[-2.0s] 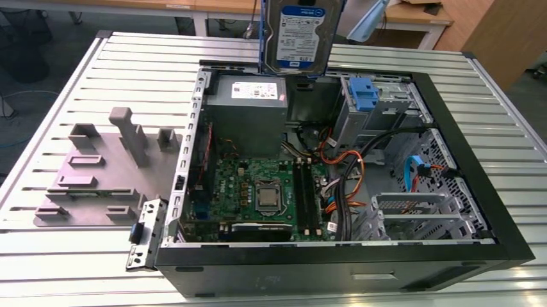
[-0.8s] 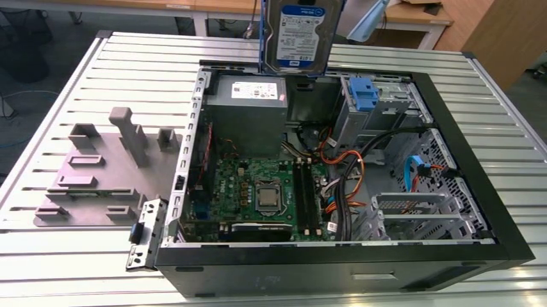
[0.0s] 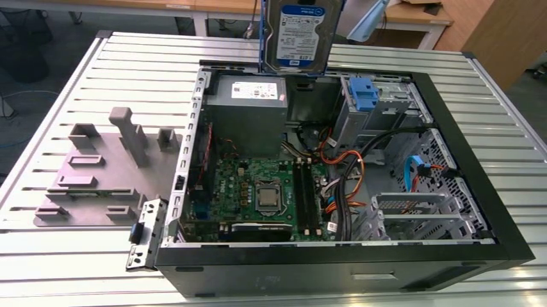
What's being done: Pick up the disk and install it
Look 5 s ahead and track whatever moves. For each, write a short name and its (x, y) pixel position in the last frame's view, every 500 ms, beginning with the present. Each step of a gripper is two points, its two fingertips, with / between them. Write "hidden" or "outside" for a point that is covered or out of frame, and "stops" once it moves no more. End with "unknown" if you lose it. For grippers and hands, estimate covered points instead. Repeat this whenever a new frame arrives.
hard disk in blue caddy: (300, 28) (301, 30) (301, 32) (302, 34) (303, 37) (304, 40) (305, 43) (306, 46) (306, 49) (308, 53) (309, 56)
gripper: outside/(307, 3) outside/(308, 4) outside/(308, 7) outside/(309, 9) (308, 1)/(309, 12) (308, 4)/(310, 15) (309, 7)/(311, 18) (310, 11)/(312, 22) (311, 14)/(313, 26) (312, 18)/(314, 30) (313, 21)/(315, 34)

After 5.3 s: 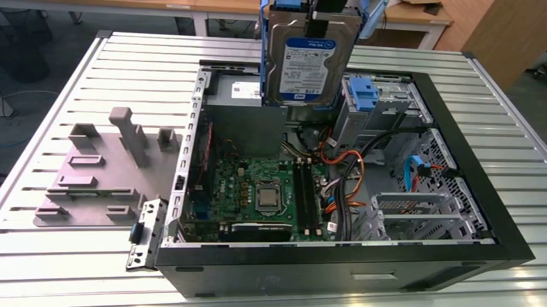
hard disk in blue caddy: (309, 58) (310, 61) (311, 65) (312, 69) (312, 74) (313, 79) (314, 84) (315, 89) (316, 95) (317, 103) (318, 110)
gripper: (314, 23)/(316, 36) (315, 27)/(317, 40) (316, 31)/(318, 45) (317, 35)/(319, 49) (318, 39)/(321, 54) (319, 44)/(322, 59) (321, 49)/(323, 65) (321, 54)/(324, 70) (322, 61)/(325, 78) (323, 70)/(326, 87) (324, 77)/(327, 94)

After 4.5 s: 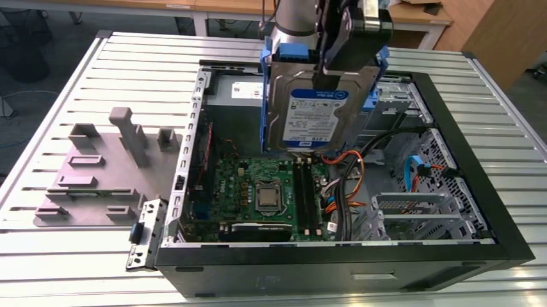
hard disk in blue caddy: (317, 103) (318, 110) (319, 114) (321, 118) (332, 119) (349, 121) (364, 123) (374, 129) (382, 136) (391, 142) (402, 147)
gripper: (323, 70)/(326, 87) (324, 77)/(327, 94) (325, 81)/(328, 99) (329, 84)/(332, 102) (340, 86)/(344, 104) (357, 87)/(362, 105) (374, 89)/(379, 107) (383, 96)/(389, 115) (391, 104)/(398, 123) (401, 110)/(408, 130) (414, 113)/(421, 134)

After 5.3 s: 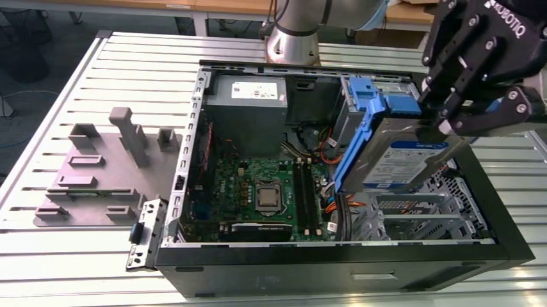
hard disk in blue caddy: (409, 149) (422, 153) (435, 156) (447, 157) (455, 159) (460, 161) (464, 165) (466, 168) stops
gripper: (422, 117)/(430, 137) (437, 121)/(445, 142) (452, 123)/(461, 144) (465, 125)/(476, 145) (473, 127)/(483, 148) (478, 131)/(489, 151) (483, 136)/(494, 157) (485, 137)/(496, 159) (484, 139)/(495, 160) stops

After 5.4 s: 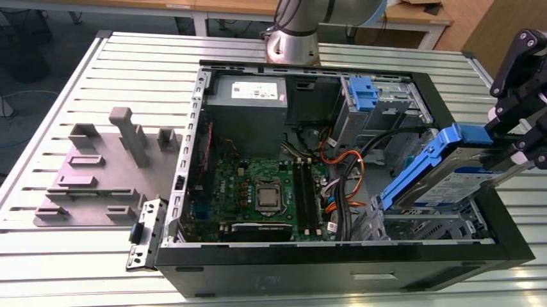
hard disk in blue caddy: (464, 171) (463, 172) (463, 173) (462, 173) (462, 174) (461, 175) (460, 175) (459, 176) (457, 178) (453, 182) (450, 185)
gripper: (483, 142)/(494, 163) (481, 143)/(492, 164) (481, 143)/(492, 164) (480, 145)/(490, 165) (479, 146)/(489, 167) (477, 148)/(487, 168) (476, 149)/(486, 169) (475, 149)/(485, 170) (471, 154)/(481, 174) (466, 158)/(475, 179) (461, 163)/(470, 183)

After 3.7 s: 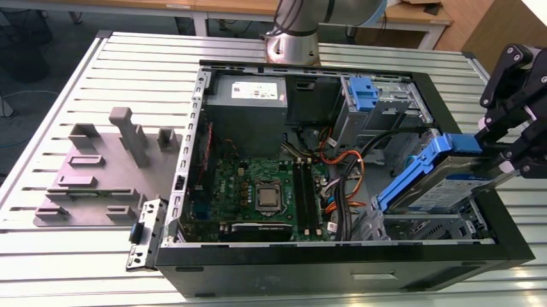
hard disk in blue caddy: (459, 177) (455, 180) (452, 183) (448, 186) (445, 189) (441, 193) (436, 196) (432, 200) stops
gripper: (474, 151)/(484, 171) (469, 155)/(479, 176) (464, 160)/(473, 180) (459, 165)/(468, 185) (453, 170)/(462, 189) (449, 174)/(456, 193) (443, 178)/(451, 197) (439, 182)/(446, 201) (435, 186)/(442, 205) stops

